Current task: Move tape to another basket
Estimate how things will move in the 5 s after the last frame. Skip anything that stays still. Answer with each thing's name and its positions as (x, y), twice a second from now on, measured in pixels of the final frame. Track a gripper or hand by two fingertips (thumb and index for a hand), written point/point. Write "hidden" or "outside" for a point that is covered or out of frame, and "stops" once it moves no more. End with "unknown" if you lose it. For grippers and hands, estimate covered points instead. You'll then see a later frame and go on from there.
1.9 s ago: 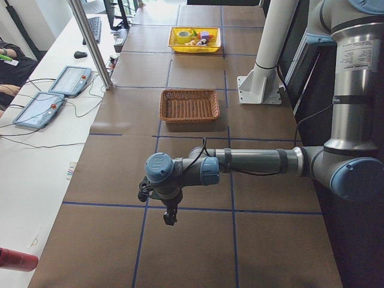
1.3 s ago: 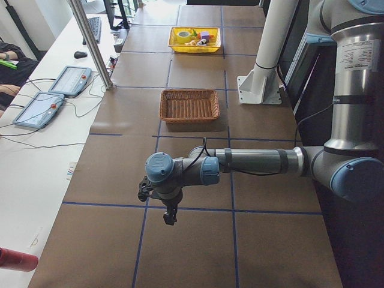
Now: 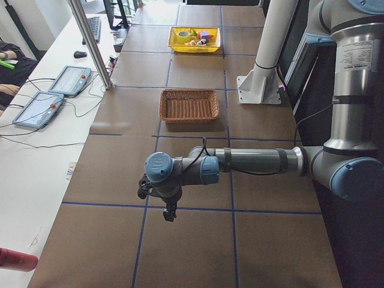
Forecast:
yellow tape roll: (184, 37) (184, 37) (184, 37) (184, 37) (184, 37) (184, 37) (184, 37) (183, 37) (182, 38) (177, 31) (174, 27)
robot's left gripper: (175, 216)/(180, 195) (175, 215)/(181, 193) (175, 214)/(180, 193) (175, 214)/(180, 192) (175, 213)/(180, 192) (174, 213)/(180, 191) (174, 213)/(180, 191) (174, 213)/(180, 191) (175, 213)/(180, 191) (173, 208)/(179, 186) (164, 191)/(170, 171)
robot's right gripper: (186, 4)/outside (182, 11)/(181, 7) (181, 24)/(181, 20) (182, 33)/(182, 28) (182, 36)/(183, 31) (183, 37)/(184, 32) (185, 38)/(185, 33) (185, 39)/(185, 36) (183, 36)/(183, 35) (180, 29)/(180, 28) (176, 28)/(176, 27)

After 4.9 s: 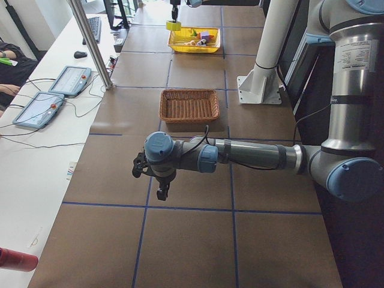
yellow tape roll: (173, 26) (177, 32) (180, 37) (186, 41) (195, 42) (202, 41) (209, 40) (215, 39) (219, 41) stops
hand on the left: (3, 53)/(1, 55) (3, 53)/(1, 55) (3, 53)/(1, 55) (3, 53)/(1, 55) (3, 53)/(1, 55) (3, 53)/(1, 55) (3, 53)/(1, 55) (3, 53)/(1, 55) (2, 52)/(1, 55) (7, 40)/(8, 44) (12, 29)/(16, 34)
hand on the right: (17, 88)/(18, 93) (17, 88)/(18, 93) (17, 88)/(18, 93) (17, 88)/(18, 93) (17, 88)/(18, 93) (17, 88)/(18, 93) (17, 88)/(18, 93) (18, 87)/(19, 92) (22, 83)/(22, 88) (35, 69)/(38, 71) (49, 54)/(53, 53)
robot's left gripper: (167, 197)/(173, 177) (164, 171)/(168, 153) (171, 141)/(171, 123) (178, 118)/(177, 100) (188, 96)/(186, 78) (201, 67)/(197, 49) (212, 50)/(208, 34) (217, 44)/(212, 29) (218, 43)/(214, 28) (219, 42)/(215, 28) (219, 36)/(218, 34)
robot's right gripper: (176, 27)/(176, 27) (177, 30)/(177, 30) (180, 39)/(181, 39) (188, 47)/(188, 48) (197, 48)/(198, 49) (207, 48)/(207, 50) (213, 47)/(213, 49) (216, 46)/(216, 48) (220, 49)/(221, 51) (221, 50)/(222, 52) (219, 46)/(221, 54)

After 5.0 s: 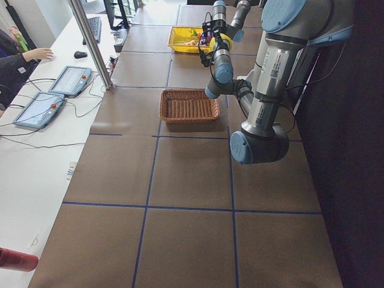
yellow tape roll: (221, 44) (217, 46) (214, 47) (204, 64) (193, 80) (193, 90) (194, 100) (194, 108) stops
hand on the left: (12, 29)/(16, 34) (28, 30)/(33, 35) (43, 31)/(50, 36) (47, 35)/(54, 41) (52, 40)/(57, 46) stops
hand on the right: (49, 54)/(53, 53) (64, 52)/(70, 52) (79, 50)/(86, 52) stops
robot's left gripper: (219, 36)/(218, 34) (218, 35)/(218, 35) (209, 43)/(209, 43) (200, 58)/(200, 58) (194, 75)/(194, 75) (193, 92)/(193, 92) (196, 100)/(196, 100) (192, 104)/(193, 98) (181, 103)/(184, 91) (169, 122)/(175, 108) (164, 154)/(169, 138)
robot's right gripper: (219, 46)/(221, 54) (219, 43)/(221, 54) (211, 41)/(213, 51) (193, 36)/(194, 42) (182, 37)/(183, 37) (181, 35)/(181, 31) (182, 29)/(181, 24) (184, 25)/(182, 20) (188, 17)/(185, 12) (192, 10)/(189, 6) (192, 8)/(190, 5)

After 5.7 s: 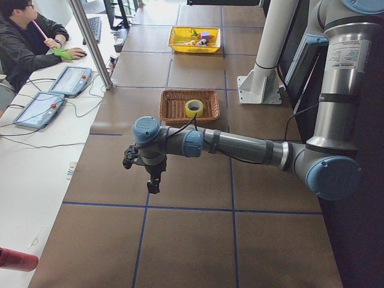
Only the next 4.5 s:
robot's left gripper: (157, 191)/(164, 171) (158, 197)/(164, 177) (160, 201)/(165, 181) (167, 212)/(172, 191) stops

